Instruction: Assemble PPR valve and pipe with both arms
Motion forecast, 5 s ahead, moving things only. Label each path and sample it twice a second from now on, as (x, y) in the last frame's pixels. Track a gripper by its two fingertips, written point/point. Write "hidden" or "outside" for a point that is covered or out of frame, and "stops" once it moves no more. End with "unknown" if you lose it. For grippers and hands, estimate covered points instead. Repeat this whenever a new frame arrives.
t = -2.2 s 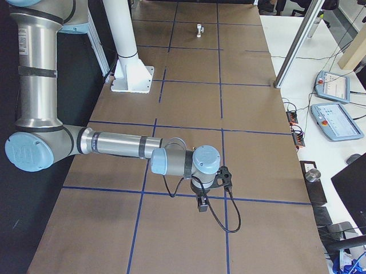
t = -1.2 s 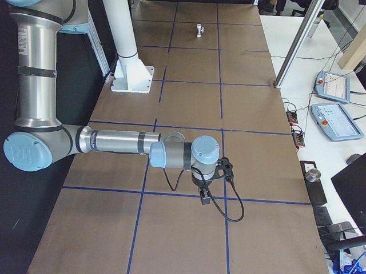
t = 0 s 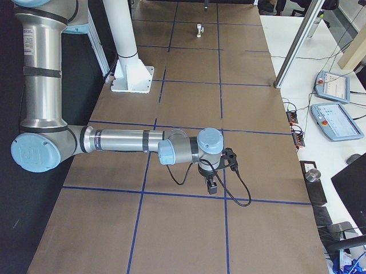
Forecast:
white PPR valve: (200, 30) (200, 30) (200, 30) (200, 30) (200, 30) (200, 30) (201, 30) (204, 30) (206, 31) (204, 50) (201, 61)
robot's left gripper: (207, 8)/(206, 13) (202, 18)/(201, 23) (200, 22)/(199, 28) (200, 23)/(199, 29) (200, 25)/(199, 29) (200, 26)/(199, 30) (200, 27)/(199, 30) (202, 26)/(201, 28) (206, 29)/(206, 32) (202, 48)/(204, 51) (200, 63)/(202, 67)

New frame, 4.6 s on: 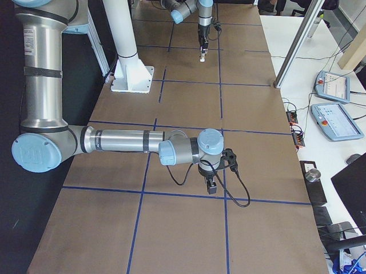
white PPR valve: (203, 55) (200, 63) (197, 71) (195, 76) stops
robot's left gripper: (202, 53)/(204, 56) (198, 66)/(200, 70) (195, 71)/(197, 75) (194, 71)/(197, 75) (194, 72)/(196, 76) (194, 71)/(197, 77) (194, 68)/(197, 76) (196, 57)/(196, 64) (205, 34)/(203, 41) (209, 9)/(206, 15) outside
robot's right gripper: (204, 171)/(210, 190) (204, 171)/(210, 190) (204, 171)/(210, 190) (204, 171)/(210, 190) (204, 171)/(210, 190) (204, 171)/(210, 190) (204, 171)/(210, 190) (205, 171)/(210, 190) (205, 171)/(210, 190) (209, 167)/(213, 185) (213, 152)/(217, 170)

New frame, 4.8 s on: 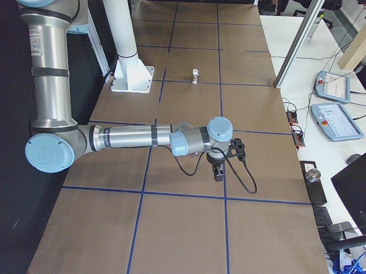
small metal pipe fitting: (196, 152) (196, 152) (196, 152) (196, 152) (196, 152) (196, 152) (196, 152) (198, 146) (200, 134) (201, 111) (202, 88)
robot's left gripper: outside/(202, 2) outside stops
robot's right gripper: (212, 160)/(216, 178) (210, 141)/(213, 158) (202, 138)/(204, 153) (195, 140)/(197, 155) (194, 142)/(196, 155) (194, 143)/(196, 155) (194, 148)/(195, 153) (195, 147)/(195, 151) (202, 128)/(203, 132) (208, 96)/(208, 99) (205, 74)/(204, 78)

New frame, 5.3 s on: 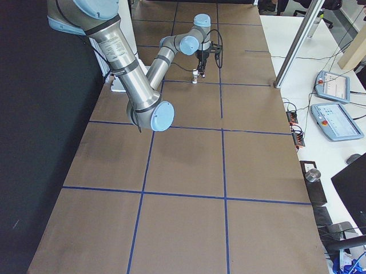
small metal pipe fitting: (203, 75) (200, 71) (198, 67) stops

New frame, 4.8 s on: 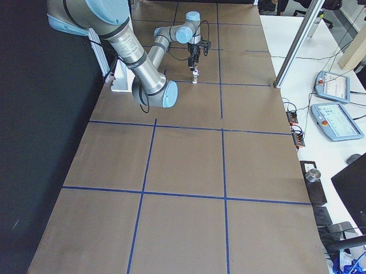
robot's right gripper: (197, 64)/(193, 71) (203, 62)/(199, 70) (218, 74)/(218, 83) (230, 108)/(235, 119) (224, 146)/(232, 162) (204, 179)/(209, 199) (194, 185)/(197, 206) stops

